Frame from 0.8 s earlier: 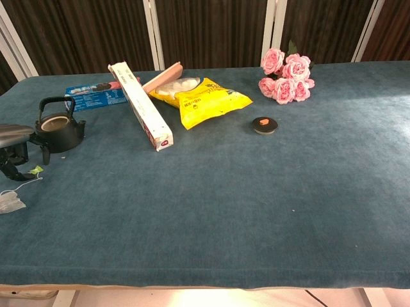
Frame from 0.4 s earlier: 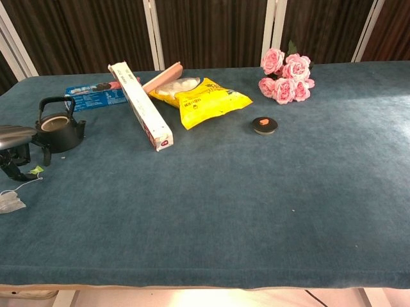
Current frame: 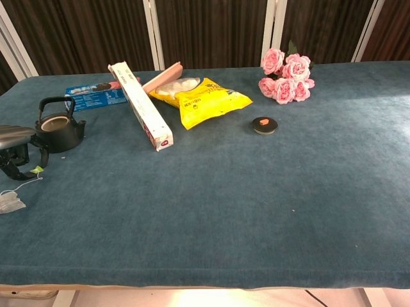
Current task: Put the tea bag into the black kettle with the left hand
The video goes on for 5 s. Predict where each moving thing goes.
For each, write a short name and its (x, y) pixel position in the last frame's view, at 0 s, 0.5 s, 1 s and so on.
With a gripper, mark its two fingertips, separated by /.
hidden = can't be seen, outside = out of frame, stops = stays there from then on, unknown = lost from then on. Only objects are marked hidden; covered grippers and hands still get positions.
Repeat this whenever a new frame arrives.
white tea bag with string and green tag: (10, 202) (10, 202) (10, 202) (10, 202) (32, 177) (62, 122) (57, 110) (53, 117) (54, 123) stops
left gripper: (36, 175)/(42, 168) (36, 175)/(40, 172) (35, 172)/(38, 169) (35, 161)/(37, 158) (30, 118)/(33, 115) (22, 57)/(25, 53) (23, 47)/(26, 43) (21, 60)/(23, 57) (16, 95)/(18, 91) (21, 138)/(35, 118) (31, 154)/(50, 119)

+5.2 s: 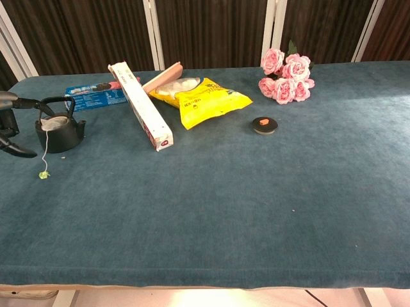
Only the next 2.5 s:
white tea bag with string and green tag: (54, 123) (54, 123) (54, 124) (56, 128) (56, 132) (56, 132)
left gripper: (37, 155)/(54, 115) (28, 137)/(37, 116) (36, 144)/(46, 124) (40, 146)/(50, 123) (39, 128)/(52, 94) outside

